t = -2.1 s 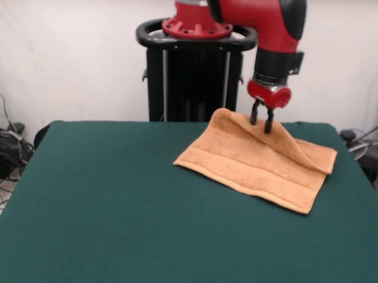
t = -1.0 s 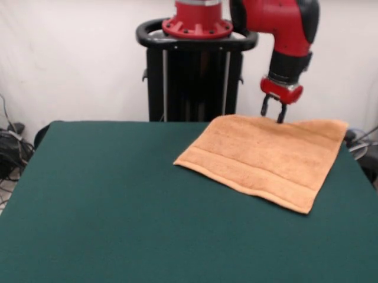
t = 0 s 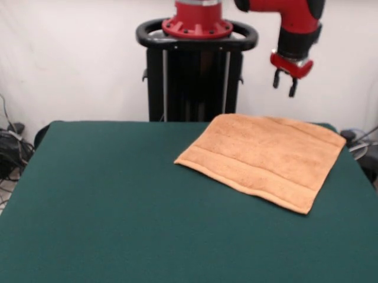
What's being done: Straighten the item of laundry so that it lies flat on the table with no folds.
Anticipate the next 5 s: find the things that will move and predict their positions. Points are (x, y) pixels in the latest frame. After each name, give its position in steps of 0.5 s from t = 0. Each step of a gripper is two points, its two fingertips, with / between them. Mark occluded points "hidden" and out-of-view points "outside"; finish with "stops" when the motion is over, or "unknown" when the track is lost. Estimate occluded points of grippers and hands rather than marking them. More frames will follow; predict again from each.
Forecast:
gripper: (290, 97)/(278, 91) (279, 82)/(268, 75) (262, 98)/(251, 91) (244, 117)/(235, 109) (226, 125)/(217, 117) (221, 130)/(211, 122) (221, 137)/(211, 129) (222, 152)/(211, 144) (229, 163)/(218, 155) stops

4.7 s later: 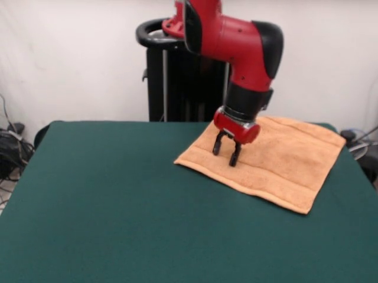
orange towel: (266, 155) (260, 158) (247, 164) (222, 176) (216, 179) stops
gripper: (229, 163)/(217, 155) (227, 164)/(215, 156) (213, 171)/(199, 163) (176, 188)/(162, 179) (161, 196)/(147, 188) (156, 201)/(140, 192) (155, 209)/(139, 201) (155, 169)/(140, 160) (167, 131)/(155, 123) (198, 132)/(185, 125) (226, 140)/(213, 134)

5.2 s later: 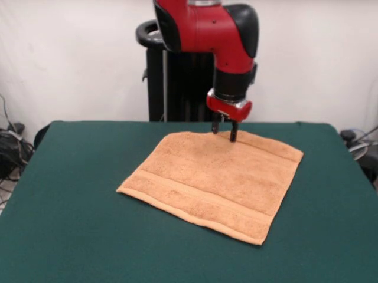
orange towel: (216, 179) (216, 177) (216, 177) (215, 177) (213, 175) (209, 163) (215, 132) (222, 129) (225, 134) (224, 139) (224, 138)
gripper: (230, 138)/(218, 133) (229, 138)/(217, 132) (229, 138)/(217, 132) (232, 140)/(220, 135) (221, 137)/(221, 137) (210, 122)/(210, 122) (223, 79)/(223, 79) (233, 82)/(233, 82) (235, 103)/(235, 103) (246, 133)/(236, 126) (246, 130)/(235, 122)

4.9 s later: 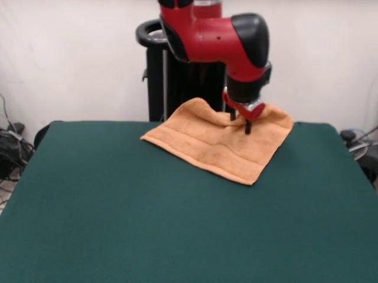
gripper: (246, 131)/(236, 123) (244, 128)/(234, 120) (235, 114)/(225, 105) (230, 107)/(219, 98) (231, 138)/(218, 132) (217, 147)/(205, 140) (205, 142)/(195, 133) (207, 147)/(197, 138) (210, 150)/(199, 141) (209, 150)/(200, 143) (208, 149)/(208, 149)

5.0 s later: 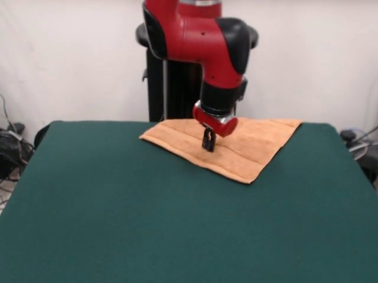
orange towel: (226, 139) (226, 139) (225, 139) (225, 140) (218, 143) (212, 146) (208, 149) (201, 156) (192, 171) (186, 184) (184, 190)
gripper: (207, 149)/(207, 149) (207, 150)/(207, 150) (206, 150)/(206, 150) (205, 150)/(205, 150) (198, 153)/(198, 153) (188, 158)/(188, 158) (188, 160)/(188, 160) (181, 172)/(181, 172) (175, 189)/(175, 189) (173, 211)/(173, 211) (174, 213)/(174, 213)

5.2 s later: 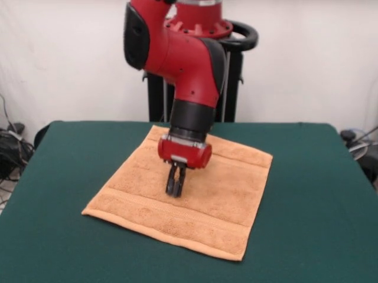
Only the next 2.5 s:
gripper: (172, 189)/(172, 189) (181, 151)/(181, 151) (195, 150)/(195, 150) (198, 151)/(198, 151) (195, 147)/(195, 147) (194, 146)/(194, 146)

